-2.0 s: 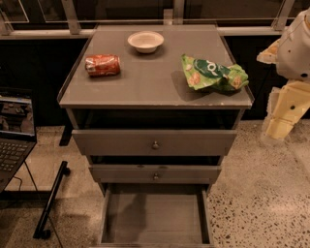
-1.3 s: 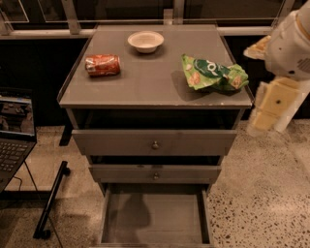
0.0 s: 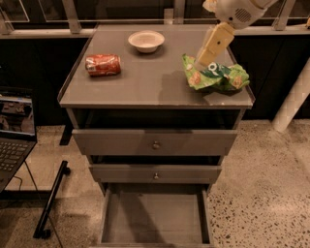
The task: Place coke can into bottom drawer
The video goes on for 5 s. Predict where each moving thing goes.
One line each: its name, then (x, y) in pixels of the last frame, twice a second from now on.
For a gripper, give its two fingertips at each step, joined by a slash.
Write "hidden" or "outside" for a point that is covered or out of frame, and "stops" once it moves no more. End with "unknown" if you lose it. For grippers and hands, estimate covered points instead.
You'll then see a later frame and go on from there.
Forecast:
robot gripper: (200, 67)/(203, 5) (190, 61)/(198, 0) (191, 63)/(201, 2) (185, 61)/(197, 1) (176, 57)/(188, 0) (167, 55)/(179, 2) (159, 54)/(170, 4) (155, 58)/(166, 10) (143, 63)/(150, 18) (132, 68)/(136, 26) (124, 74)/(125, 33)

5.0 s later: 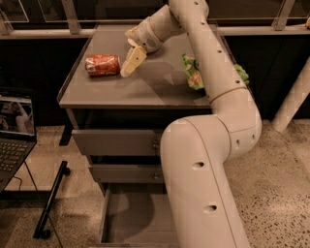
red coke can: (103, 65) (103, 65) (103, 65) (101, 66) (95, 68) (95, 68) (93, 70) (100, 70) (109, 67) (119, 43) (130, 15)
robot gripper: (124, 74)/(125, 33) (119, 80)/(117, 42) (115, 86)/(111, 49) (112, 82)/(108, 56) (109, 78)/(108, 61) (109, 79)/(107, 62) (107, 81)/(106, 63) (115, 79)/(114, 62) (123, 75)/(123, 59) (133, 56)/(134, 36) (144, 35)/(147, 12)

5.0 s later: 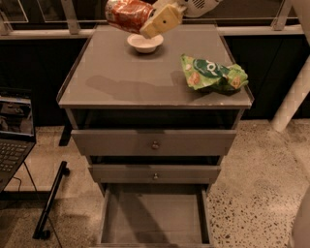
red coke can: (130, 15) (132, 21) (131, 15) (116, 14) (138, 50) (165, 87) (175, 105) (176, 111) (181, 131) (184, 154) (187, 164)
robot gripper: (144, 35)/(147, 12) (145, 39)/(150, 17) (142, 38)/(150, 14) (123, 43)/(137, 16) (140, 79)/(157, 56) (162, 113)/(180, 96) (170, 129)/(189, 115) (171, 135)/(190, 121) (173, 153)/(193, 142) (177, 174)/(195, 165) (180, 183)/(197, 175)

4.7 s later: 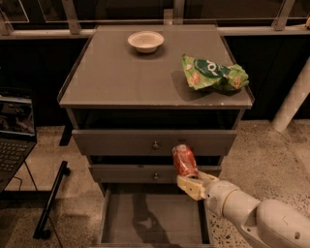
red coke can: (186, 162) (188, 165) (186, 170) (182, 178) (180, 191) (180, 193) (179, 195) (178, 200) (179, 207) (179, 209) (179, 211)
robot gripper: (178, 181)/(196, 172) (181, 184)/(198, 176) (180, 187)/(196, 180) (178, 194)/(192, 187) (178, 205)/(190, 198) (178, 206)/(190, 200) (178, 206)/(189, 201) (178, 209)/(188, 205) (178, 213)/(187, 210) (179, 214)/(187, 212) (179, 216)/(187, 214)

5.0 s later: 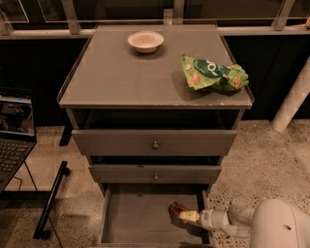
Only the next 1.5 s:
red coke can: (179, 211) (179, 211) (177, 220) (174, 228)
robot gripper: (179, 216)/(187, 214) (179, 216)/(187, 214) (178, 214)/(186, 219) (177, 212)/(186, 223)

